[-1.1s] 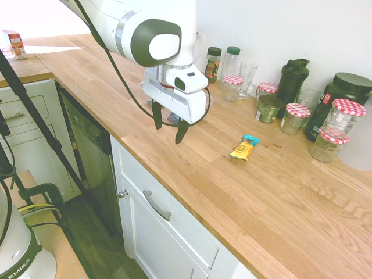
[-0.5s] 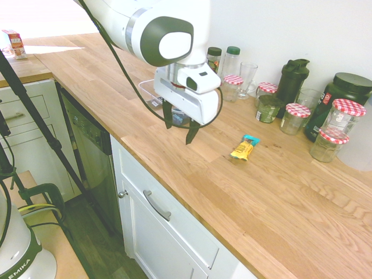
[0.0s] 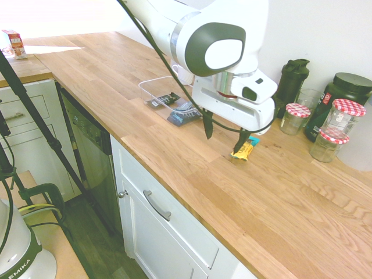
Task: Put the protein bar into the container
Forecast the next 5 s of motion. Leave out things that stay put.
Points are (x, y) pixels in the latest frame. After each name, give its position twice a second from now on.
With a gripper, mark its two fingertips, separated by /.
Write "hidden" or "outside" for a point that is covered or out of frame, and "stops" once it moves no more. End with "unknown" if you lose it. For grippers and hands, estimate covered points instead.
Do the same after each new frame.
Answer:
yellow and teal protein bar: (245, 148) (245, 148) (245, 148) (245, 148) (245, 148) (244, 147) (242, 145) (246, 136) (216, 96) (200, 93) (184, 90)
robot gripper with black fingers: (209, 139)/(234, 153) (226, 138)/(254, 149) (230, 138)/(257, 148) (231, 141)/(257, 149) (233, 143)/(256, 151) (235, 145)/(254, 152) (238, 145)/(248, 148) (242, 136)/(253, 139) (212, 96)/(222, 99) (196, 93)/(205, 96) (181, 90)/(188, 94)

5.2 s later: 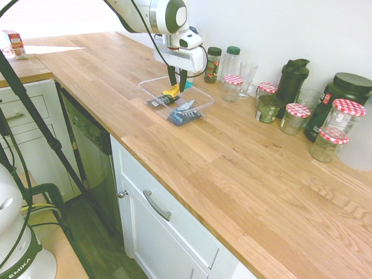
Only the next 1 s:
yellow and teal protein bar: (177, 89) (177, 98) (177, 103)
robot gripper with black fingers: (175, 89)/(181, 92) (174, 97)/(181, 101) (174, 102)/(181, 106)

